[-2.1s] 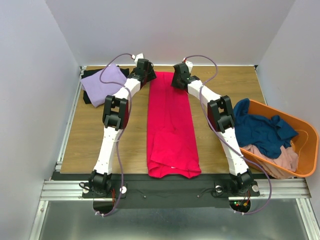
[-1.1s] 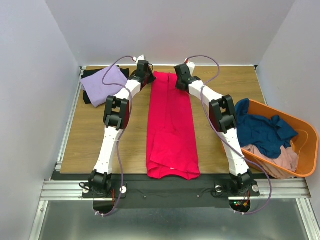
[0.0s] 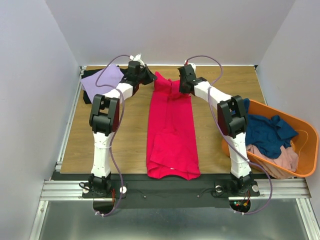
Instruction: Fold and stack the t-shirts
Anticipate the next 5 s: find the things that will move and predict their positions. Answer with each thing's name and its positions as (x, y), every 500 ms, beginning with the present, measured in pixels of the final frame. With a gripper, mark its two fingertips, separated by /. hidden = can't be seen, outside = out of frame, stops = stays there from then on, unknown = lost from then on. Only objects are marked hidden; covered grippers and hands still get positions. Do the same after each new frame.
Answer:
red t-shirt: (172, 131) (172, 135) (173, 139) (173, 140) stops
robot's left gripper: (156, 77)/(156, 77) (156, 87)/(156, 87) (156, 96)/(156, 96) (155, 106)/(160, 105) (154, 93)/(161, 92) (149, 99)/(156, 98) (149, 104)/(156, 103) (155, 107)/(155, 107) (156, 108)/(156, 108) (156, 112)/(156, 112) (156, 120)/(156, 120)
robot's right gripper: (184, 89)/(184, 89) (186, 96)/(186, 96) (186, 106)/(188, 106) (180, 98)/(192, 99) (182, 95)/(193, 97) (181, 98)/(188, 100) (182, 99)/(185, 99) (183, 99)/(183, 99) (185, 105)/(185, 105) (186, 114)/(187, 114) (186, 123)/(187, 123)

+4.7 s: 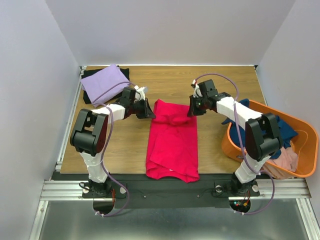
red t-shirt: (173, 142) (173, 143) (174, 143) (173, 144) (173, 144) (173, 144) (173, 144) (169, 140) (161, 129) (157, 122) (157, 122)
robot's left gripper: (156, 117)/(156, 117) (155, 122)/(155, 122) (150, 133)/(155, 133) (157, 107)/(163, 106) (164, 115)/(170, 115) (165, 121)/(171, 121) (163, 122)/(169, 122) (160, 119)/(166, 118) (152, 101)/(159, 100) (147, 92)/(157, 90) (141, 80)/(151, 77)
robot's right gripper: (187, 116)/(187, 116) (188, 127)/(188, 127) (187, 136)/(194, 135) (181, 114)/(189, 114) (182, 129)/(190, 128) (180, 140)/(187, 139) (179, 133)/(187, 132) (178, 131)/(186, 130) (166, 116)/(174, 115) (168, 104)/(179, 104) (176, 86)/(185, 88)

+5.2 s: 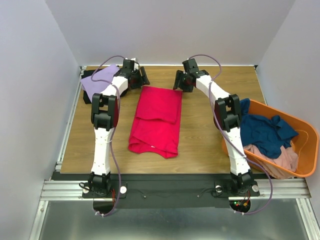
red t-shirt: (157, 122) (157, 122) (157, 122) (157, 122) (156, 110) (158, 110) (155, 118) (151, 128) (145, 140) (144, 142) (146, 138)
robot's left gripper: (141, 86)/(150, 83) (142, 87)/(150, 84) (144, 88)/(146, 87) (146, 86)/(146, 86) (143, 72)/(143, 72) (141, 77)/(141, 77) (137, 86)/(137, 86) (132, 101)/(132, 101) (125, 117)/(125, 117) (123, 123)/(123, 123) (132, 104)/(132, 104)
robot's right gripper: (174, 88)/(184, 90) (174, 90)/(184, 92) (178, 92)/(180, 92) (178, 90)/(178, 90) (179, 78)/(179, 78) (179, 82)/(179, 82) (172, 102)/(172, 102) (171, 117)/(171, 117) (164, 140)/(164, 140) (161, 146)/(161, 146) (176, 116)/(176, 116)

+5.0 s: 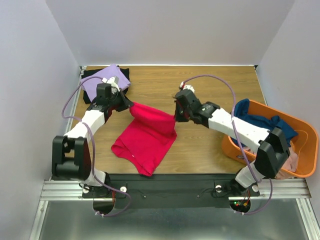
red t-shirt: (146, 138) (154, 123) (159, 103) (158, 107) (156, 117) (150, 125) (150, 125) (156, 107) (157, 104) (158, 98) (160, 88)
robot's left gripper: (132, 104)/(132, 104) (141, 86)/(141, 86) (145, 68)/(145, 68) (141, 83)/(141, 83) (136, 100)/(136, 100) (131, 106)/(131, 106) (133, 104)/(133, 104) (139, 70)/(139, 70) (141, 65)/(141, 65) (139, 64)/(139, 64) (139, 57)/(139, 57)
robot's right gripper: (176, 116)/(176, 116) (184, 96)/(184, 96) (187, 74)/(187, 74) (182, 86)/(182, 86) (174, 117)/(174, 117) (169, 130)/(169, 130) (173, 118)/(173, 118) (184, 75)/(184, 75) (184, 68)/(184, 68) (184, 67)/(184, 67) (185, 57)/(185, 57)

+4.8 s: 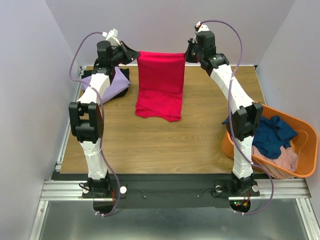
red t-shirt: (160, 85) (161, 92) (162, 97) (163, 99) (163, 99) (163, 99) (162, 100) (162, 102) (157, 97) (144, 71) (124, 74)
robot's left gripper: (139, 53)/(139, 53) (140, 80)/(140, 80) (140, 92)/(141, 92) (129, 92)/(140, 87) (133, 90)/(144, 83) (136, 96)/(147, 89) (139, 100)/(150, 94) (155, 104)/(161, 102) (150, 100)/(151, 100) (136, 57)/(137, 57) (118, 66)/(120, 65)
robot's right gripper: (185, 54)/(185, 54) (185, 77)/(185, 77) (186, 89)/(187, 89) (185, 94)/(195, 94) (178, 90)/(187, 91) (178, 100)/(186, 101) (177, 105)/(185, 106) (171, 109)/(179, 110) (172, 110)/(182, 111) (174, 108)/(185, 109) (174, 109)/(186, 110)

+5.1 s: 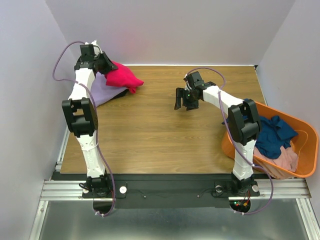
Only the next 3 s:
red t-shirt: (121, 76) (114, 74) (111, 80) (108, 83) (107, 84) stops
robot's left gripper: (116, 68)/(118, 67) (105, 66)/(107, 65) (101, 76)/(102, 75) (81, 88)/(93, 78) (76, 94)/(91, 82) (124, 101)/(141, 97) (124, 100)/(141, 95)
robot's right gripper: (174, 109)/(186, 110) (174, 109)/(185, 110) (174, 109)/(185, 110) (174, 109)/(185, 110) (177, 106)/(189, 107) (182, 100)/(194, 102) (183, 98)/(195, 100)

